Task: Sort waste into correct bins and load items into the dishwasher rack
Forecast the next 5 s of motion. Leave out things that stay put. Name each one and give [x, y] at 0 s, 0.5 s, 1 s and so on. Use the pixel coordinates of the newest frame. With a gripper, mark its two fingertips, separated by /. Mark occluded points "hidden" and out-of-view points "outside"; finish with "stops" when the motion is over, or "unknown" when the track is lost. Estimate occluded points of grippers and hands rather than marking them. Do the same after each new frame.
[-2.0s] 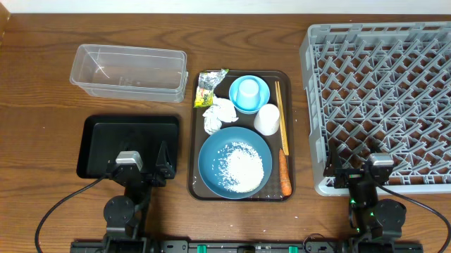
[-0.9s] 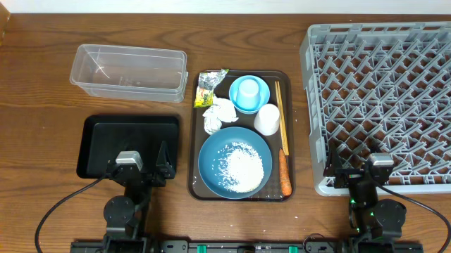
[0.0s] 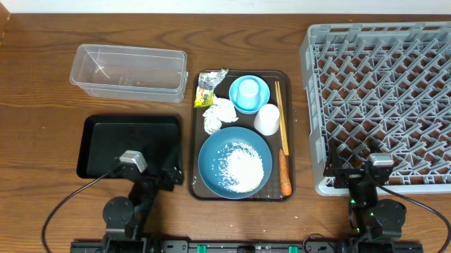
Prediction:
robot's left gripper: [153, 144]/[181, 148] [189, 160]/[204, 168] [166, 152]/[194, 147] [182, 161]/[217, 163] [218, 159]/[253, 166] [236, 156]/[269, 163] [249, 160]/[280, 168] [251, 170]/[277, 179] [252, 173]/[271, 180] [255, 176]/[270, 181] [261, 181]/[270, 185]

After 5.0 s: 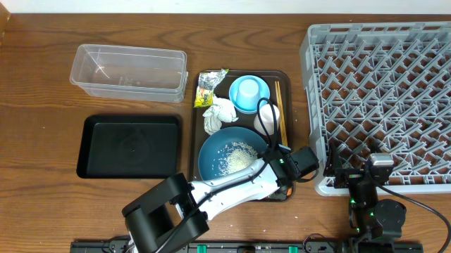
large blue plate: [235, 162] [235, 162] [231, 164] [228, 167] [228, 160] [191, 126] [173, 122] [156, 118] [151, 117] [138, 119] [128, 125]
pile of white rice: [242, 168] [242, 168] [238, 168] [234, 169] [234, 162] [195, 131] [174, 132] [153, 133] [144, 142] [145, 149] [147, 147]
robot's left gripper: [261, 181]/[270, 185] [258, 180]/[268, 183] [263, 179]/[264, 180] [260, 179]/[261, 179] [261, 169]/[261, 169] [225, 125]/[226, 125] [178, 91]/[179, 90] [166, 96]/[167, 95] [150, 93]/[150, 93] [121, 98]/[121, 97] [108, 104]/[107, 103]

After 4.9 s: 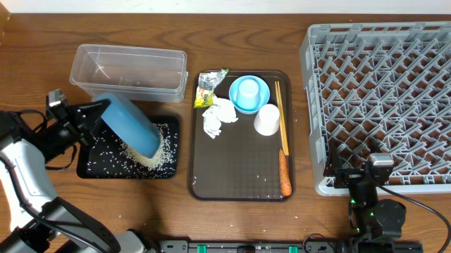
large blue plate: [128, 124] [125, 126] [145, 143] [174, 156] [218, 164] [230, 164] [235, 162] [232, 164] stops
robot's left gripper: [109, 103]/[109, 103] [106, 105]/[105, 104] [151, 123]/[151, 122] [199, 149]/[200, 149] [247, 166]/[247, 166] [261, 169]/[265, 170] [253, 174]/[264, 176] [270, 168]/[290, 174] [277, 178]/[296, 183] [277, 180]/[294, 183] [275, 172]/[292, 174]

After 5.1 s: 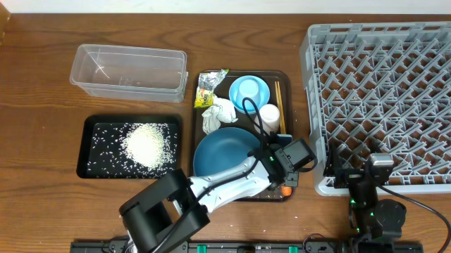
orange carrot: [285, 173] [284, 173] [282, 172] [248, 150] [161, 127] [130, 137] [133, 159] [135, 164] [135, 164] hidden hidden
robot's left gripper: [274, 172]/[292, 174] [275, 171]/[287, 171] [275, 172]/[281, 173] [265, 148]/[272, 148] [148, 121]/[152, 117] [121, 141]/[126, 135] [127, 150]/[134, 142] [124, 142]/[134, 131] [163, 113]/[193, 102] [189, 124]/[219, 128] [194, 109]/[222, 115]

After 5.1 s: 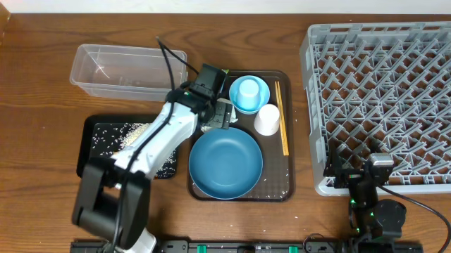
twisted white napkin: [209, 120] [209, 120] [209, 120] [211, 117] hidden hidden hidden [143, 84] stops
robot's left gripper: [195, 110]/[223, 116] [201, 112]/[225, 118] [210, 116]/[220, 119] [214, 105]/[215, 105] [198, 76]/[198, 76] [136, 59]/[144, 56] [137, 73]/[168, 63] [197, 102]/[225, 104] [211, 114]/[234, 120] [216, 118]/[228, 121] [223, 105]/[224, 105]

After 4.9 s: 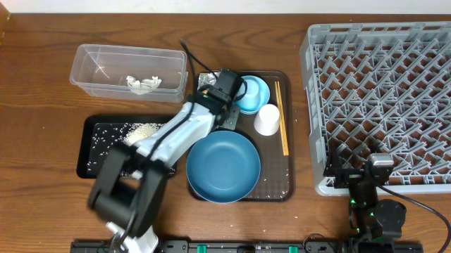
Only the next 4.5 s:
robot's left gripper: [222, 113]/[223, 113] [194, 64]/[197, 64] [140, 65]/[170, 58] [188, 86]/[219, 88] [201, 91]/[225, 98] [200, 85]/[222, 94] [203, 82]/[217, 87] [206, 85]/[216, 89] [213, 85]/[213, 86] [208, 46]/[209, 46]

